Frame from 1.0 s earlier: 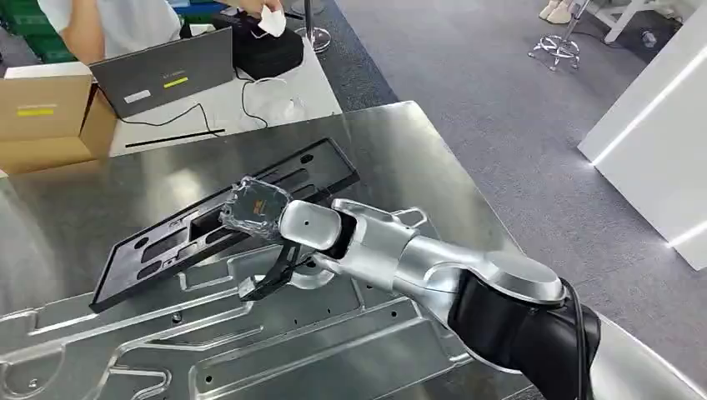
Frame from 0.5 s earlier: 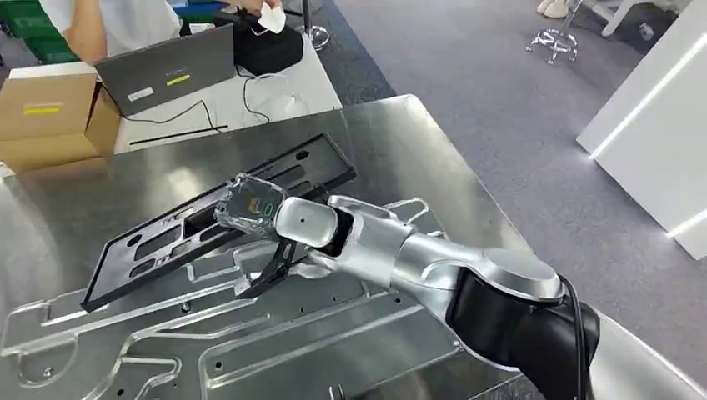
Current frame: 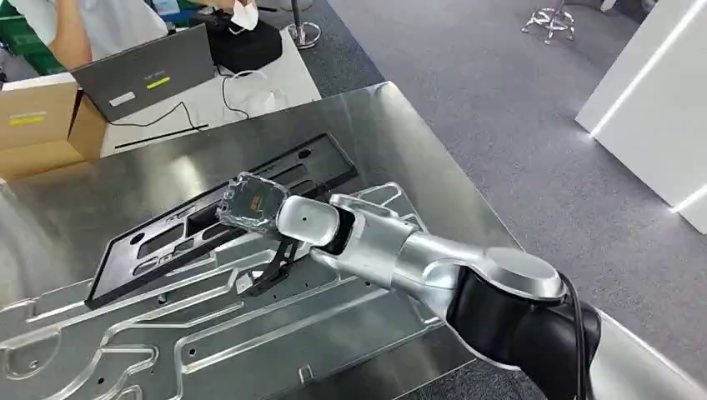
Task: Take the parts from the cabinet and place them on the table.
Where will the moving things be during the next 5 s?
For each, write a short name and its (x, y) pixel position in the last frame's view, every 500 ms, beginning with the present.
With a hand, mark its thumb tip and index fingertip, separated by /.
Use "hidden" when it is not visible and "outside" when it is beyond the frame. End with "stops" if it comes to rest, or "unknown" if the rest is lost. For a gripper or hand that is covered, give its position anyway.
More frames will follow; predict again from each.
black plastic frame panel: (221, 213) (226, 214) (232, 215) (236, 210) (245, 212) (245, 249) (244, 244) (247, 242) (237, 220) (226, 199) (217, 161)
right robot hand: (230, 230)/(219, 211) (234, 232)/(223, 214) (238, 232)/(227, 215) (245, 228)/(234, 209) (257, 226)/(236, 201) (249, 253)/(197, 196) (240, 255)/(201, 193) (241, 253)/(203, 191) (246, 254)/(205, 193) (251, 255)/(208, 196) (251, 255)/(212, 194)

